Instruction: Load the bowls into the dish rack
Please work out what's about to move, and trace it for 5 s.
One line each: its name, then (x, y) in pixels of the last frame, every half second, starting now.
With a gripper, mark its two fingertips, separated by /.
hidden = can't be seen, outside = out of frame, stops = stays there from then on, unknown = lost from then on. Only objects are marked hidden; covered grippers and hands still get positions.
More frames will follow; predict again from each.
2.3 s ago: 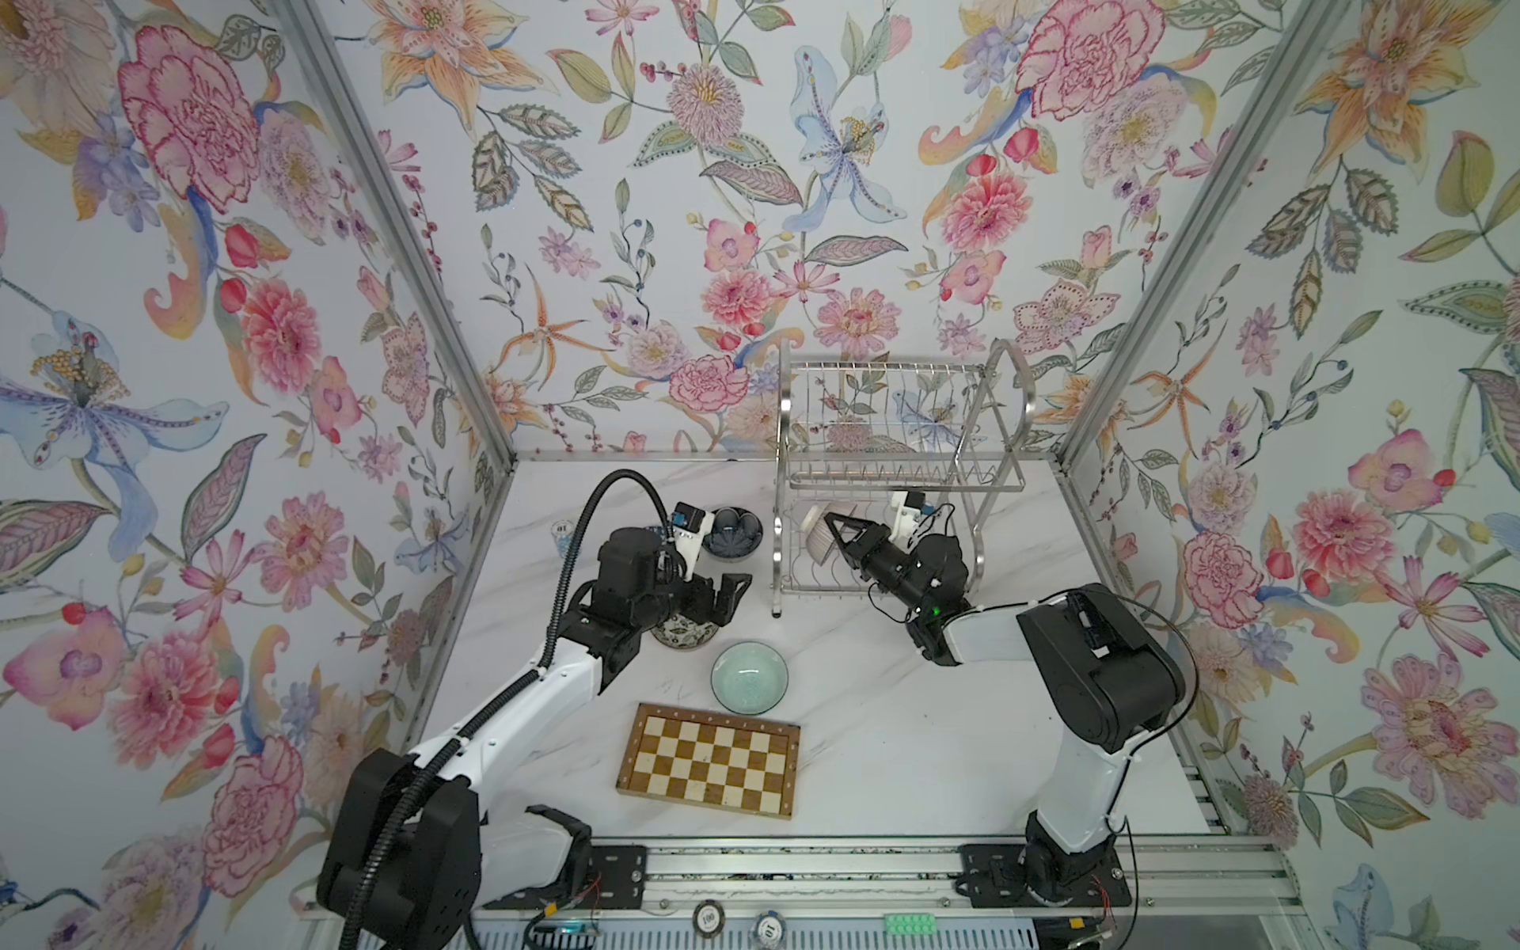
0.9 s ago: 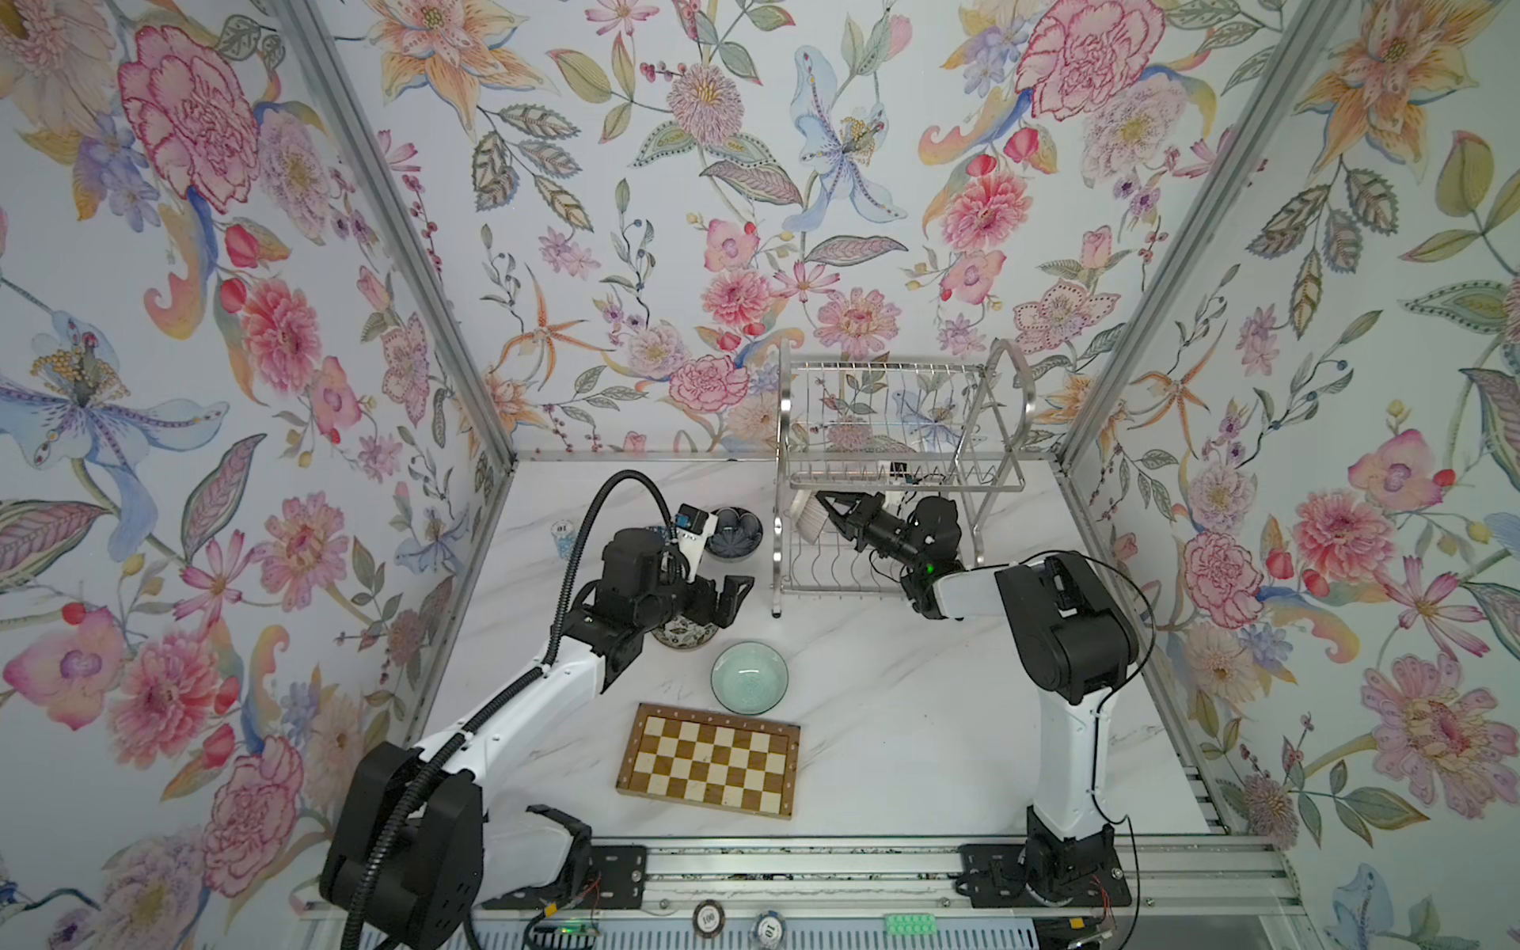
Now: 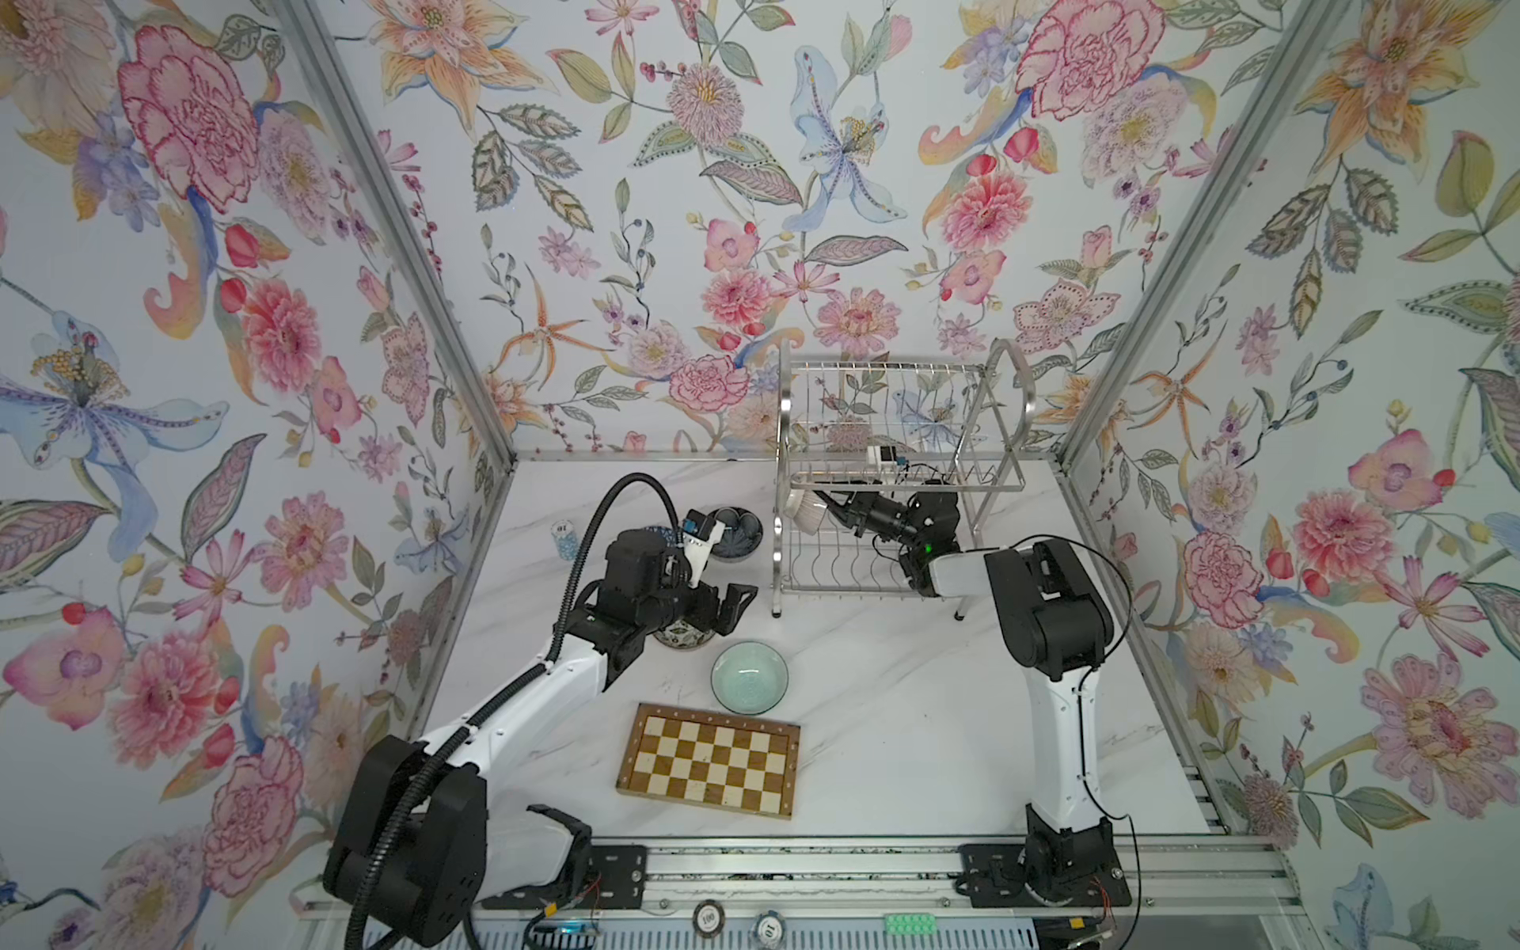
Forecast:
robot's left gripper: (708, 565)/(756, 592) (709, 566)/(757, 593) (710, 567)/(758, 594) (710, 567)/(758, 594) (711, 568)/(759, 595) (711, 568)/(758, 595) (708, 570)/(757, 597) (702, 568)/(752, 594) (695, 566)/(747, 590) (695, 562)/(750, 585) (671, 589)/(731, 602)
robot's right gripper: (816, 486)/(816, 487) (815, 483)/(815, 484) (814, 484)/(814, 485) (815, 484)/(815, 486) (815, 483)/(816, 487) (820, 486)/(821, 491) (827, 495)/(828, 501) (833, 512)/(834, 520) (845, 540)/(849, 549) (836, 582)/(856, 581) (806, 625)/(833, 614)

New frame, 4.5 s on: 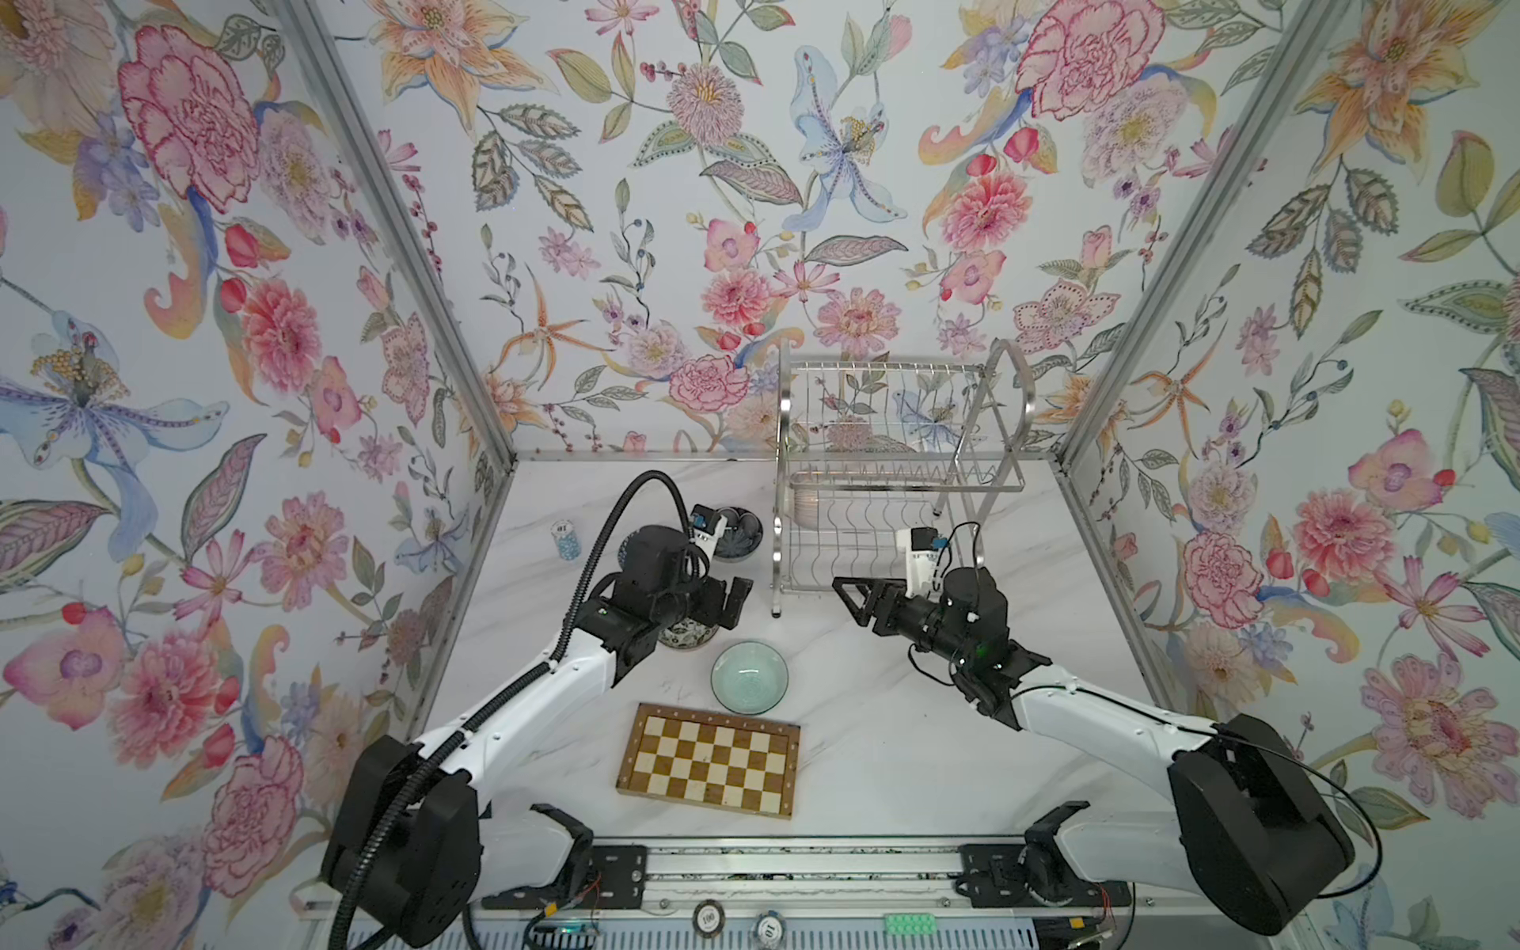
light green bowl: (748, 677) (748, 677) (748, 677) (750, 675) (798, 676) (854, 674) (872, 669) stops
robot's left gripper: (695, 562)/(750, 585) (671, 589)/(731, 602) (648, 613)/(708, 621) (646, 613)/(706, 621) (653, 608)/(711, 617) (675, 591)/(731, 609) (724, 579)/(772, 610) (733, 598)/(777, 634) (748, 606)/(787, 645) (733, 601)/(777, 636) (710, 590)/(759, 621)
robot's right gripper: (836, 582)/(856, 581) (806, 625)/(833, 614) (762, 665)/(784, 651) (774, 668)/(779, 666) (824, 659)/(825, 658) (893, 673)/(894, 673) (896, 671)/(920, 672) (905, 644)/(936, 640) (855, 687)/(872, 659) (854, 710)/(862, 683) (853, 704)/(858, 686)

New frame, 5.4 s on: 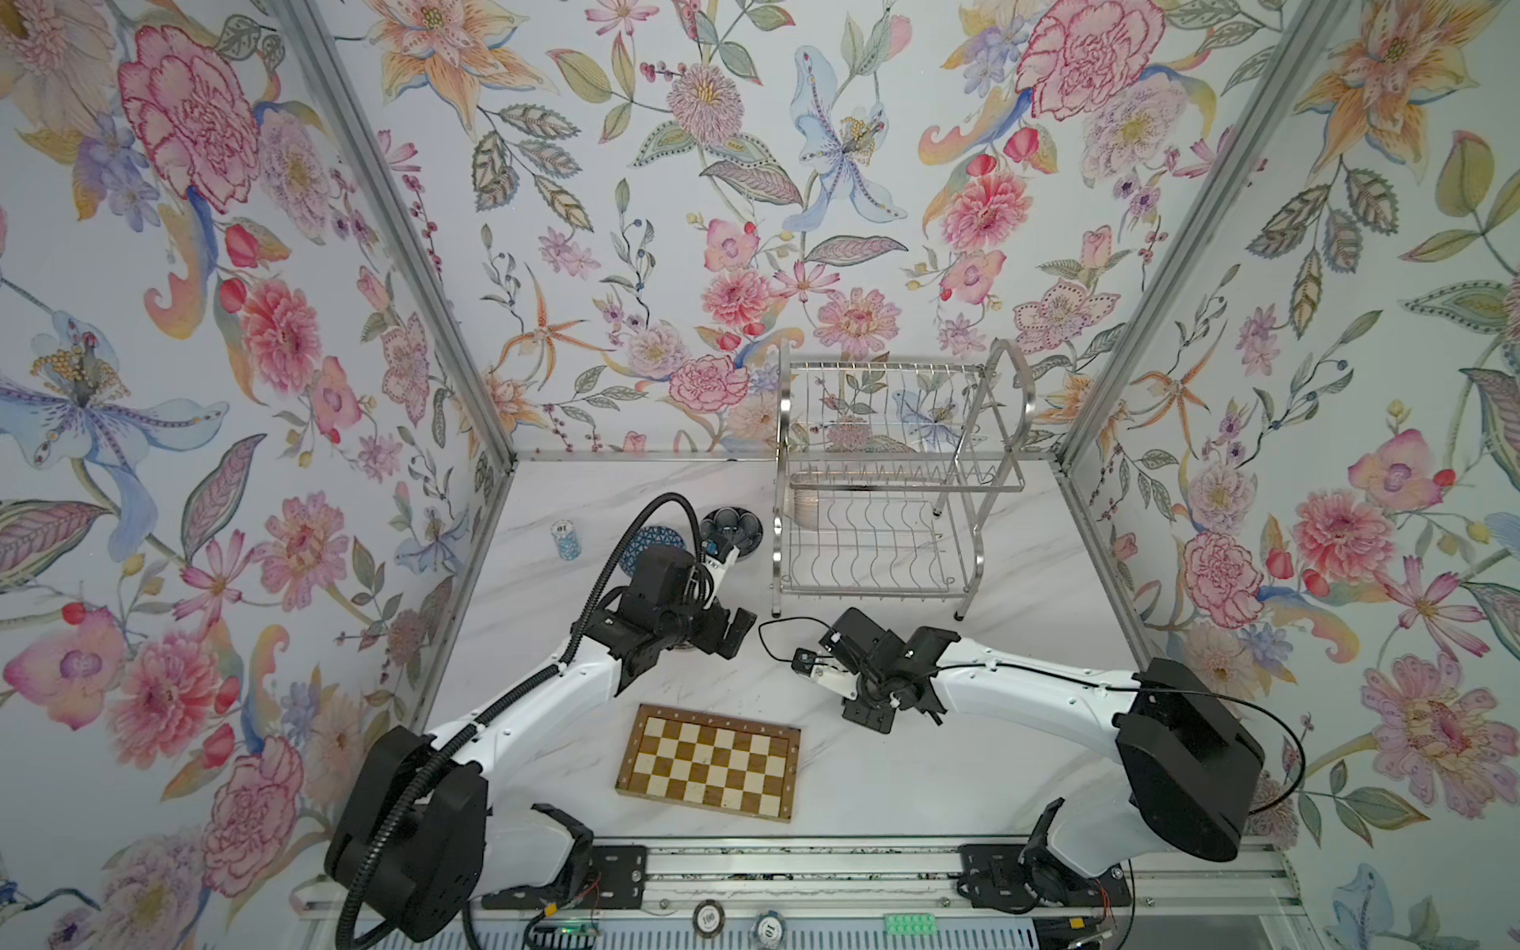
light green bowl: (864, 670) (871, 664) (877, 659) (877, 633) (859, 599) (849, 572) (850, 555) (859, 547) (863, 536) (861, 525) (853, 518)
robot's right gripper: (852, 699)/(856, 687) (853, 695)/(854, 692) (853, 683)/(853, 681) (851, 662)/(852, 660) (837, 626)/(838, 625) (823, 585)/(824, 584) (828, 562)/(829, 562) (846, 544)/(847, 544) (856, 523)/(856, 524) (857, 508)/(858, 508) (859, 498)/(859, 499)

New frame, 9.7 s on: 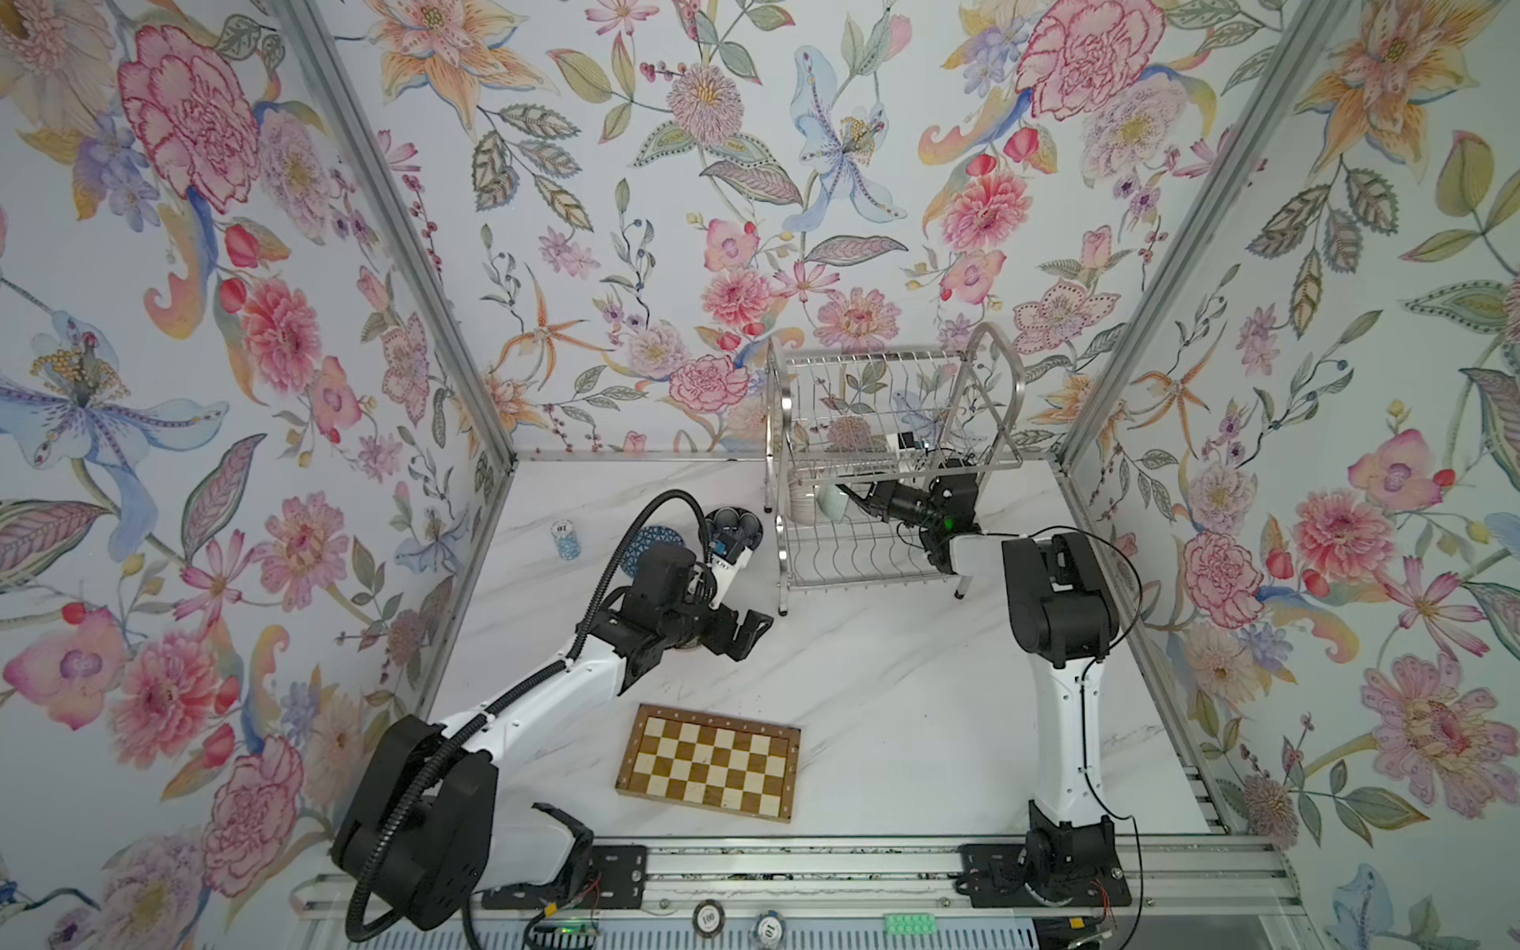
robot's left gripper: (725, 590)/(770, 622) (725, 591)/(770, 622) (725, 591)/(770, 622) (725, 591)/(770, 622) (725, 591)/(771, 623) (726, 591)/(771, 623) (729, 593)/(774, 627) (727, 594)/(773, 628) (721, 591)/(768, 624) (708, 580)/(761, 606) (701, 570)/(757, 591)
robot's right gripper: (839, 480)/(839, 480) (837, 483)/(838, 484) (837, 482)/(839, 484) (839, 486)/(843, 490) (843, 492)/(848, 497) (846, 497)/(853, 503) (846, 506)/(854, 512) (855, 520)/(865, 524) (867, 540)/(887, 537) (931, 547)/(962, 551) (1017, 532)/(1044, 550)

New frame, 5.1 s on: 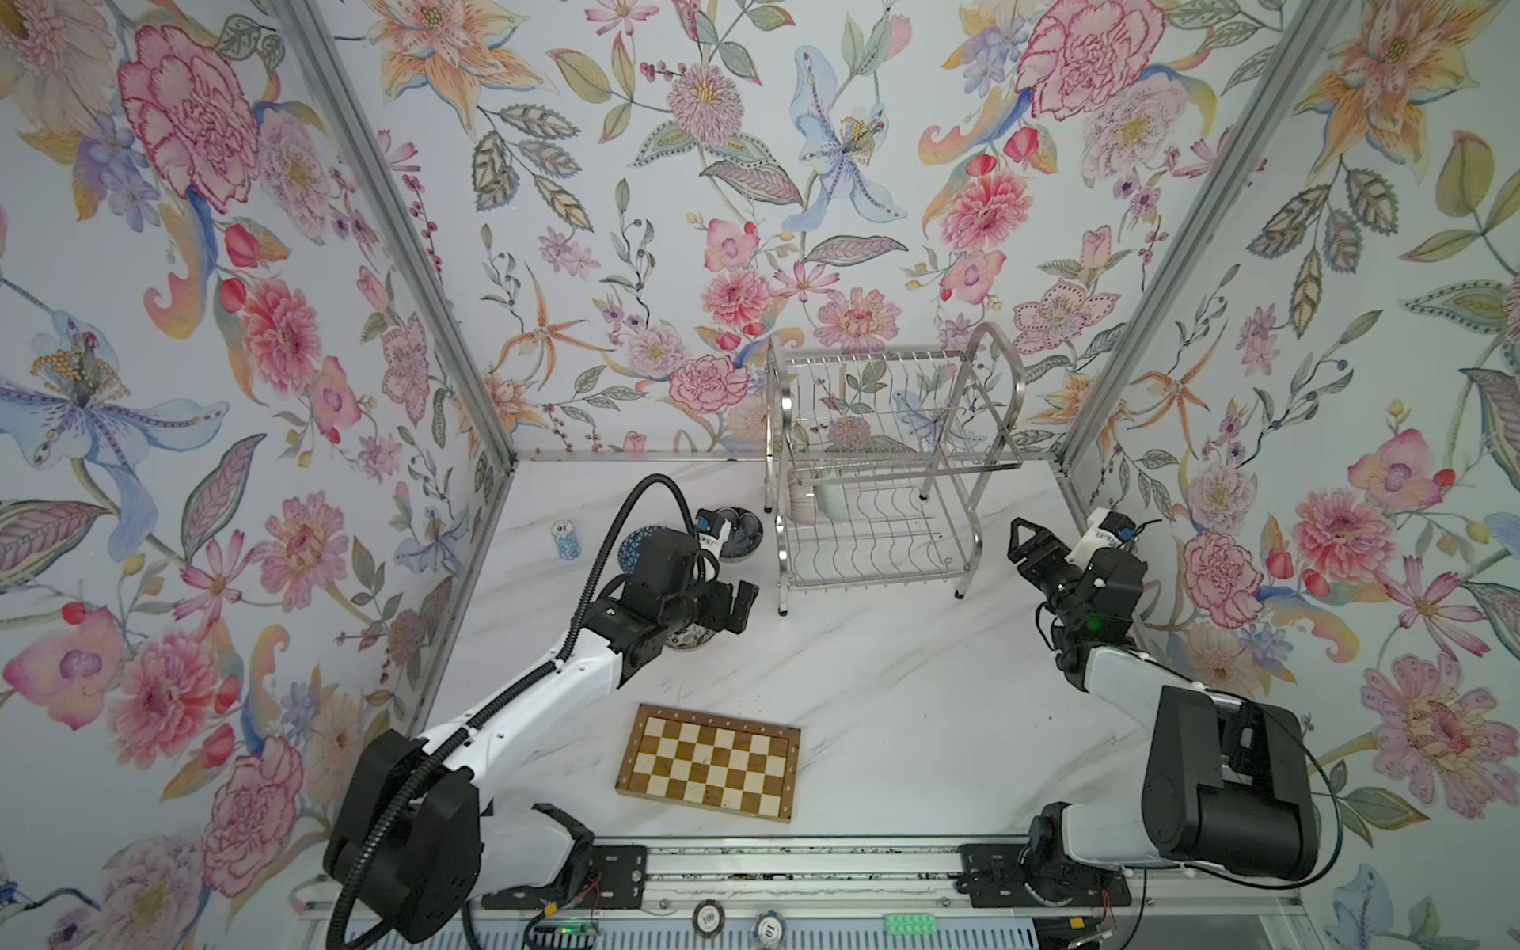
robot's left gripper: (699, 571)/(755, 590) (667, 561)/(725, 565) (675, 559)/(731, 552) (674, 554)/(730, 546) (669, 544)/(700, 538) (680, 515)/(697, 511) (684, 517)/(702, 515) (690, 530)/(706, 528) (694, 537)/(707, 536) (700, 533)/(706, 533) (683, 524)/(689, 523)
robot's right gripper: (1017, 520)/(1043, 539) (994, 528)/(1019, 550) (969, 533)/(998, 550) (958, 539)/(990, 553) (923, 546)/(958, 551) (878, 558)/(913, 555) (865, 562)/(900, 555) stops

